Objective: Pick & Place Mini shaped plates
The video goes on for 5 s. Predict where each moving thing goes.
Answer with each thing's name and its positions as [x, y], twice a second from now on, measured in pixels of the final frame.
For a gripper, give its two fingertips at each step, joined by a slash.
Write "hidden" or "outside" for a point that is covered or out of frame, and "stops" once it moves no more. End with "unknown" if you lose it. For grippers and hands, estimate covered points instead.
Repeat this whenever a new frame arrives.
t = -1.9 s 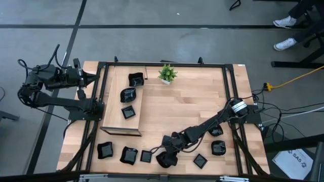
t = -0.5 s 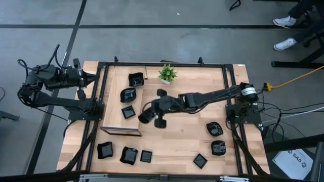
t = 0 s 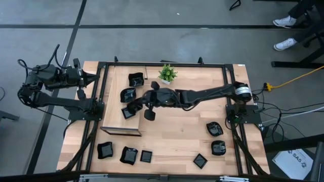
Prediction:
black wavy mini plate: [133, 107] [132, 101] [130, 96] stops
robot's right gripper: [138, 99]/[138, 99] [136, 93]/[136, 92] [134, 90]/[134, 90] [132, 88]/[132, 88] [133, 87]/[133, 85] [133, 88]/[133, 85] [131, 86]/[131, 86] [125, 88]/[125, 88] [127, 85]/[127, 85] [128, 85]/[127, 81] [140, 98]/[138, 93]

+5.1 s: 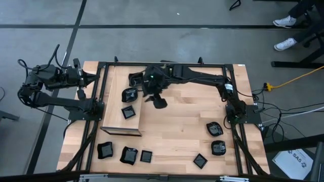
robot's right gripper: [145, 101]/[143, 97] [159, 116]/[157, 112] [166, 125]/[163, 121] [172, 132]/[170, 128] [187, 128]/[188, 125] [199, 137]/[202, 134] [200, 135]/[203, 132] [204, 132]/[207, 129] [208, 134]/[212, 131] [210, 133]/[212, 131] [205, 131]/[205, 131]

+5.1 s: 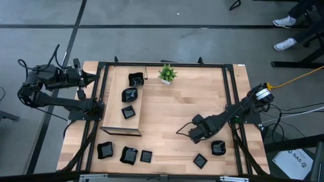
black wavy mini plate: hidden [189, 117] [173, 111] [164, 106] [151, 103] [140, 100] [135, 98] [131, 96] stops
robot's right gripper: [202, 130]/[203, 130] [189, 123]/[189, 123] [173, 117]/[173, 117] [164, 112]/[164, 112] [153, 109]/[153, 109] [141, 108]/[141, 108] [135, 106]/[135, 106] [137, 107]/[137, 107] [134, 102]/[134, 102] [135, 99]/[135, 97] [135, 100]/[135, 96]

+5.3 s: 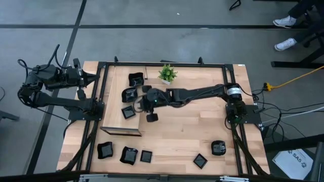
robot's right gripper: [138, 108]/[137, 103] [147, 130]/[146, 126] [163, 140]/[162, 136] [168, 147]/[167, 143] [166, 148]/[164, 144] [169, 148]/[167, 145] [184, 155]/[184, 152] [198, 158]/[199, 155] [207, 153]/[210, 151] [211, 150]/[214, 147] [210, 150]/[213, 148]

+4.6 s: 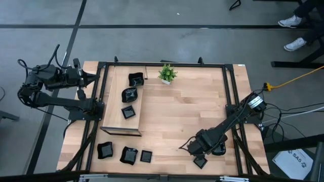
black wavy mini plate: [219, 148] [219, 148] [219, 148] [219, 148] [219, 148] [217, 146] [211, 143] hidden hidden [171, 125] [162, 121]
robot's right gripper: [211, 150]/[214, 148] [210, 150]/[213, 148] [210, 150]/[213, 148] [210, 150]/[213, 148] [214, 150]/[215, 149] [214, 150]/[214, 150] [208, 146]/[208, 146] [201, 140]/[201, 140] [185, 134]/[185, 134] [173, 130]/[173, 130] [168, 126]/[168, 126]

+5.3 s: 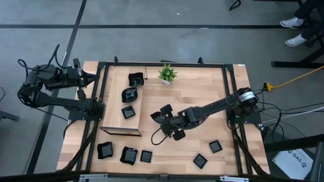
black wavy mini plate: [158, 118] [145, 114] [139, 108] [134, 102] [131, 97] [130, 95] stops
robot's right gripper: [165, 123]/[165, 123] [152, 119]/[152, 119] [145, 109]/[145, 109] [140, 105]/[140, 105] [140, 99]/[140, 99] [136, 98]/[136, 98] [136, 98]/[136, 97] [136, 99]/[134, 95] [137, 117]/[134, 110] [155, 129]/[152, 123] [174, 138]/[173, 131]

